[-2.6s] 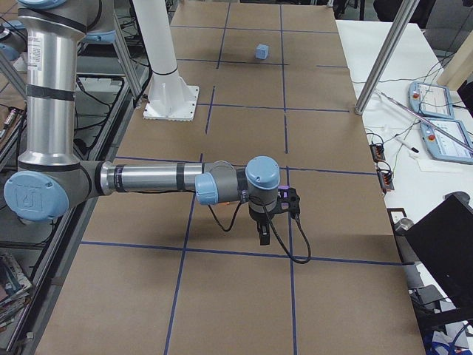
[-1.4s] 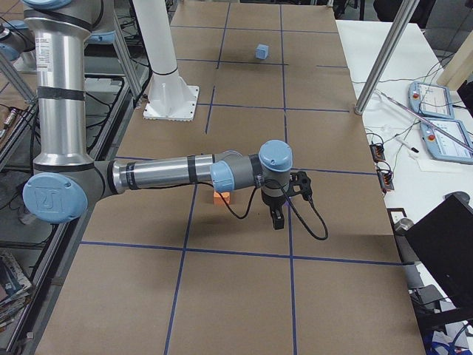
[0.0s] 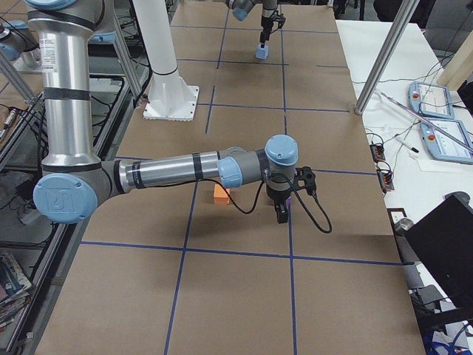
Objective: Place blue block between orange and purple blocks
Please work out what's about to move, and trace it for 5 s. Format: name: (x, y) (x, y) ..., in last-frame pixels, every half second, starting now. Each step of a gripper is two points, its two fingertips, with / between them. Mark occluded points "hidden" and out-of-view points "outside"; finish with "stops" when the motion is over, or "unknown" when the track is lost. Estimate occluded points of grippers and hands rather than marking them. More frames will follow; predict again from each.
blue block: (262, 52) (262, 52) (262, 52) (264, 58) (267, 66) (262, 87) (259, 99) (258, 101) stops
robot's left gripper: (266, 42)/(262, 49) (262, 49)/(257, 55) (264, 50)/(259, 57) (268, 52)/(266, 56) (270, 63)/(269, 68) (264, 89)/(264, 94) (259, 98)/(260, 105) (268, 80)/(269, 90) (285, 40)/(284, 48) (287, 8)/(284, 14) outside/(273, 3)
robot's right gripper: (275, 197)/(280, 220) (274, 198)/(279, 221) (274, 198)/(279, 221) (274, 197)/(279, 220) (274, 197)/(279, 220) (273, 198)/(278, 221) (273, 199)/(277, 222) (273, 199)/(277, 222) (273, 196)/(278, 219) (279, 170)/(284, 191) (280, 121)/(283, 139)

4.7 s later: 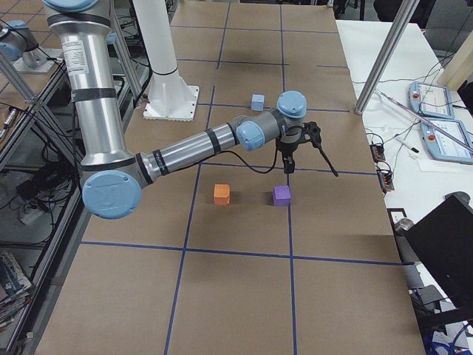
blue block: (257, 103) (257, 103) (257, 103) (257, 103) (257, 103) (259, 103) (263, 111) (264, 146) (262, 173) (257, 183) (251, 194)
robot's right gripper: (282, 153)/(286, 173) (276, 108)/(278, 125) (268, 86)/(267, 99) (261, 91)/(260, 102) (257, 99)/(256, 109) (257, 101)/(256, 109) (266, 104)/(265, 110) (270, 135)/(270, 142) (258, 176)/(259, 186) (253, 189)/(254, 200) (255, 183)/(256, 200)

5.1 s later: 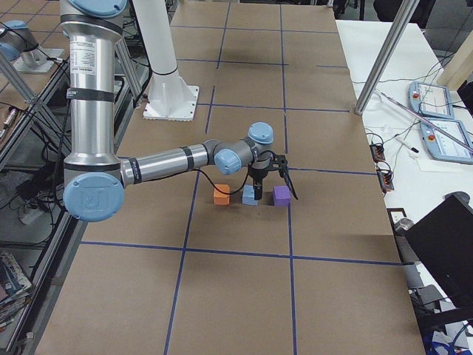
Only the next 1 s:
robot's right gripper: (256, 181)/(258, 199) (266, 191)/(270, 212) (260, 207)/(265, 231)

